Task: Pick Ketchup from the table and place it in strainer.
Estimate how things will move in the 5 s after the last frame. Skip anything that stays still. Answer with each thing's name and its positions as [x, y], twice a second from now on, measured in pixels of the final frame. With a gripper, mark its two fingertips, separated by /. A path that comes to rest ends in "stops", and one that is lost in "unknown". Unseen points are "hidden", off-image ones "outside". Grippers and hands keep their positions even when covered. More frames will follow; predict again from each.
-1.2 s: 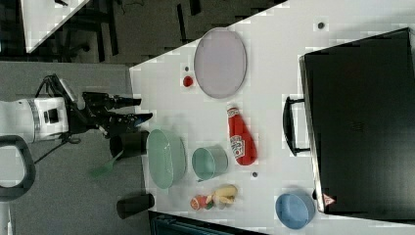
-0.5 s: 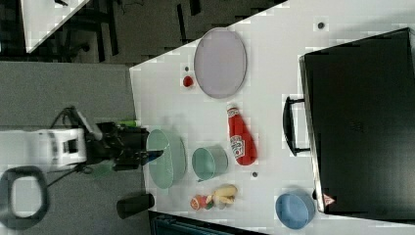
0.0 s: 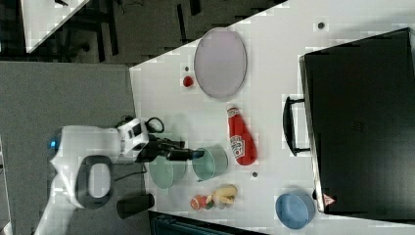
red ketchup bottle: [241, 138] [241, 138] [240, 138] [238, 138] [235, 139] [209, 135] [163, 131] [154, 150] [151, 153] [152, 156] [159, 157]
black robot gripper: [185, 144]/[204, 153] [210, 141]/[222, 146] [225, 139]/[234, 143] [228, 141]/[238, 144] [231, 142]/[242, 145] [202, 139]/[219, 143] [148, 136]/[174, 140] [148, 158]/[164, 158] [147, 163]/[161, 162] [147, 163]/[157, 160] [145, 155]/[153, 147]

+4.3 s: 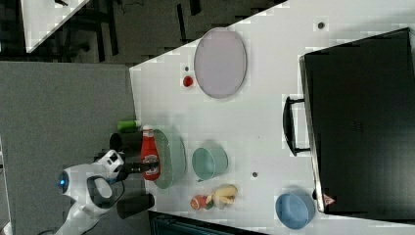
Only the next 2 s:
red ketchup bottle: [150, 155] [157, 157] [163, 158] stops
black robot gripper: [147, 166]/[159, 165] [146, 158]/[155, 152] [145, 150]/[151, 138] [150, 134]/[159, 134] [160, 112]/[176, 135]

